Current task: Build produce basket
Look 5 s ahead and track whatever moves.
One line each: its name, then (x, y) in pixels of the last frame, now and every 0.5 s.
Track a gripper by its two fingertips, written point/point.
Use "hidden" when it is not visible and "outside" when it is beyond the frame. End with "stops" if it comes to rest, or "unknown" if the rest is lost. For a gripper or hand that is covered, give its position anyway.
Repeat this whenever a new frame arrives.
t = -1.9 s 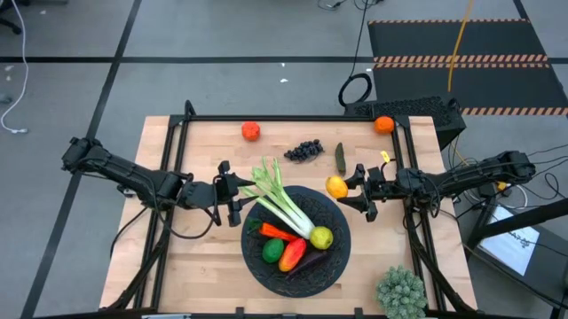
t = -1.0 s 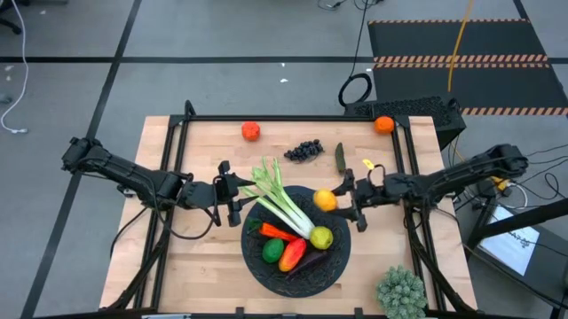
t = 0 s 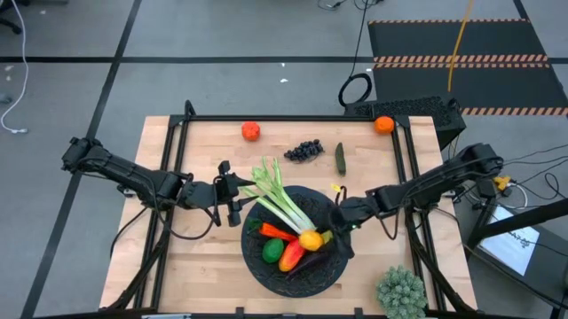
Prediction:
yellow lemon: (311, 240) (307, 248) (304, 253) stops
dark green cucumber: (340, 159) (340, 159) (340, 159) (340, 159) (340, 159) (340, 159) (340, 159) (339, 160) (334, 172) (331, 187) (330, 199)
robot's left gripper: (256, 184)/(259, 196) (256, 184)/(258, 196) (254, 180)/(257, 192) (252, 151)/(257, 162) (249, 137)/(254, 148) (250, 133)/(255, 144) (252, 140)/(256, 151) (254, 151)/(258, 162) (256, 162)/(260, 173) stops
robot's right gripper: (316, 249)/(313, 237) (317, 251)/(313, 234) (316, 200)/(319, 180) (338, 147)/(352, 135) (339, 161)/(352, 152) (338, 166)/(350, 156) (342, 167)/(349, 161) (346, 166)/(350, 162) (337, 182)/(339, 176) (331, 193)/(332, 186) (333, 203)/(332, 195)

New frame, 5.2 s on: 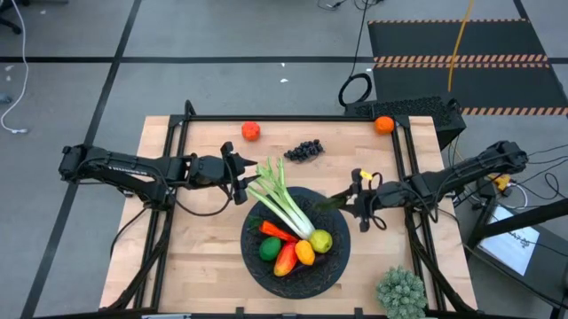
dark green cucumber: (330, 204) (329, 205) (329, 203) (328, 191) (328, 191) (328, 193) (325, 194) (317, 210) (304, 226) (294, 232) (289, 235)
robot's left gripper: (257, 163)/(260, 175) (257, 163)/(260, 175) (257, 163)/(260, 175) (257, 163)/(260, 175) (257, 163)/(260, 175) (257, 163)/(260, 175) (257, 163)/(260, 175) (257, 163)/(260, 175) (256, 164)/(259, 175) (255, 162)/(258, 173) (251, 147)/(256, 158)
robot's right gripper: (334, 205)/(332, 197) (334, 206)/(333, 198) (333, 205)/(333, 197) (331, 198)/(332, 191) (331, 198)/(332, 191) (331, 198)/(332, 190) (328, 202)/(328, 194) (318, 214)/(317, 206) (308, 232)/(306, 225) (306, 240)/(302, 227) (318, 221)/(316, 207)

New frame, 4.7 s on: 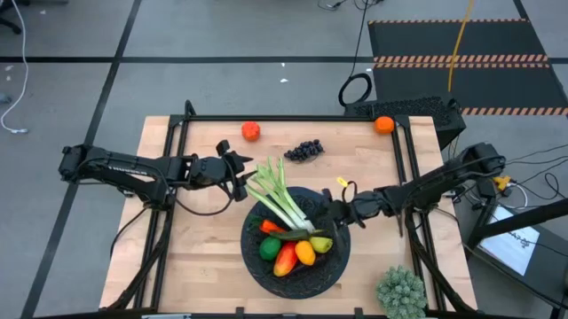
robot's left gripper: (253, 160)/(257, 171) (250, 138)/(256, 148) (239, 131)/(245, 145) (234, 130)/(242, 144) (233, 129)/(247, 142) (237, 127)/(252, 139) (240, 130)/(256, 142) (239, 131)/(255, 141) (235, 127)/(252, 137) (233, 125)/(249, 135) (234, 128)/(245, 135)
robot's right gripper: (308, 235)/(305, 220) (324, 210)/(323, 196) (326, 191)/(328, 177) (326, 186)/(328, 172) (326, 187)/(328, 173) (326, 183)/(329, 170) (326, 183)/(329, 169) stops

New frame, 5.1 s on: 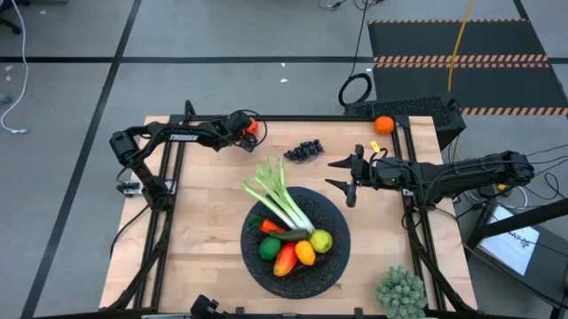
red bell pepper: (248, 127) (248, 127) (248, 127) (248, 127) (250, 125) (251, 123) (252, 125) (255, 139) (261, 165) (260, 182) (258, 196)
robot's left gripper: (235, 128)/(245, 135) (236, 129)/(246, 135) (236, 127)/(252, 136) (238, 126)/(254, 134) (242, 124)/(254, 130) (243, 123)/(256, 130) (242, 123)/(254, 131) (248, 133)/(259, 144) (255, 156)/(260, 176) (256, 178)/(258, 197) (254, 184)/(256, 208)
robot's right gripper: (326, 178)/(329, 165) (326, 178)/(329, 165) (326, 178)/(329, 165) (326, 178)/(329, 165) (326, 178)/(329, 165) (326, 178)/(329, 165) (326, 179)/(329, 166) (326, 191)/(327, 177) (326, 202)/(326, 189) (321, 206)/(321, 191) (321, 205)/(321, 191)

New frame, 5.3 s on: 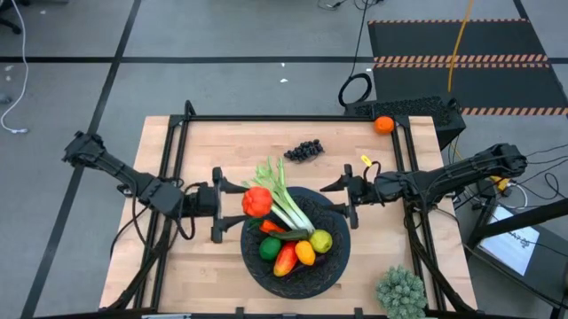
red bell pepper: (257, 202) (260, 226) (271, 239) (272, 253) (266, 267) stops
robot's left gripper: (253, 192)/(254, 215) (255, 215)/(255, 238) (270, 230)/(270, 252) (270, 236)/(269, 259) (268, 228)/(267, 255) (252, 189)/(254, 212) (239, 151)/(244, 168) (253, 159)/(256, 175) stops
robot's right gripper: (321, 205)/(320, 191) (321, 206)/(320, 192) (322, 207)/(322, 193) (322, 208)/(322, 194) (321, 202)/(321, 188) (328, 159)/(336, 149) (348, 126)/(359, 119) (361, 118)/(375, 111) (367, 125)/(384, 115) (372, 127)/(388, 118) (373, 130)/(388, 120)

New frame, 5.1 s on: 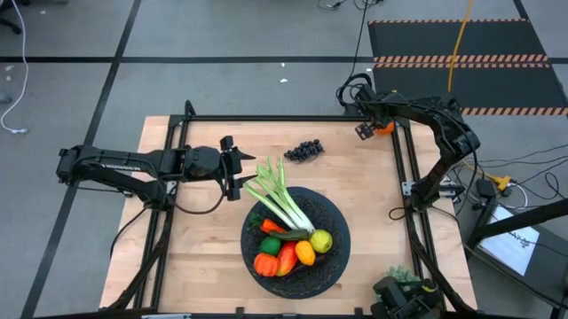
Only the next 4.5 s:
robot's right gripper: (373, 130)/(388, 120) (373, 131)/(389, 121) (373, 129)/(390, 119) (373, 132)/(389, 121) (370, 140)/(383, 131) (371, 132)/(385, 122) (373, 132)/(389, 119) (374, 131)/(390, 118) (374, 132)/(388, 119) (375, 133)/(386, 123)

